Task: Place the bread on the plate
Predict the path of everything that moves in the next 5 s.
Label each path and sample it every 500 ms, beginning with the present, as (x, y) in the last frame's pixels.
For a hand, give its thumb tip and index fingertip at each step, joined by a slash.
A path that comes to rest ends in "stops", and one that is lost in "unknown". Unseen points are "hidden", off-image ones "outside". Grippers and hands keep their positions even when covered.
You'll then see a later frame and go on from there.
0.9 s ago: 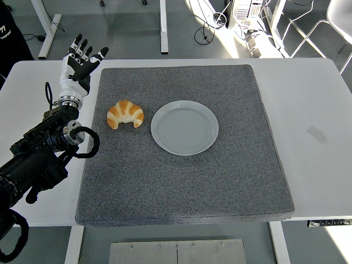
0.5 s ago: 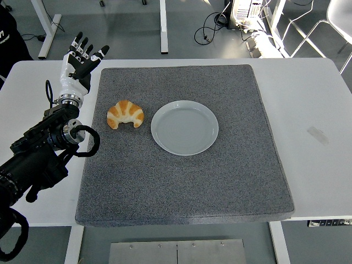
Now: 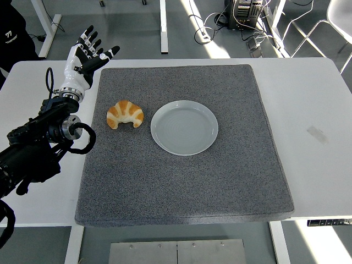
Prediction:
black and white robot hand: (119, 47)/(92, 26) (115, 40)/(89, 10) (107, 38)/(89, 2) (118, 69)/(115, 37) (124, 94)/(130, 67) (120, 110)/(129, 79) (117, 120)/(128, 80) (115, 123)/(126, 85) (120, 126)/(130, 89) (127, 127)/(137, 98) (129, 123)/(137, 105)

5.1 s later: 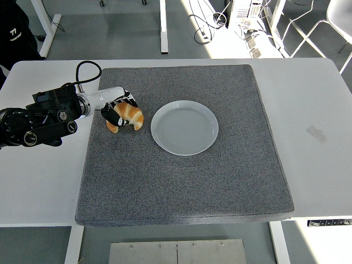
golden croissant: (125, 117) (124, 110) (127, 94) (138, 82) (162, 94) (180, 110) (180, 120) stops
black and white robot hand: (129, 123)/(137, 107) (128, 113)/(135, 100) (131, 97)/(138, 82) (142, 85)/(150, 70) (165, 98)/(174, 83) (183, 115)/(193, 101) (184, 124)/(193, 110) (182, 131)/(196, 100) (188, 99)/(194, 57) (171, 67)/(162, 28) (142, 48)/(118, 17)

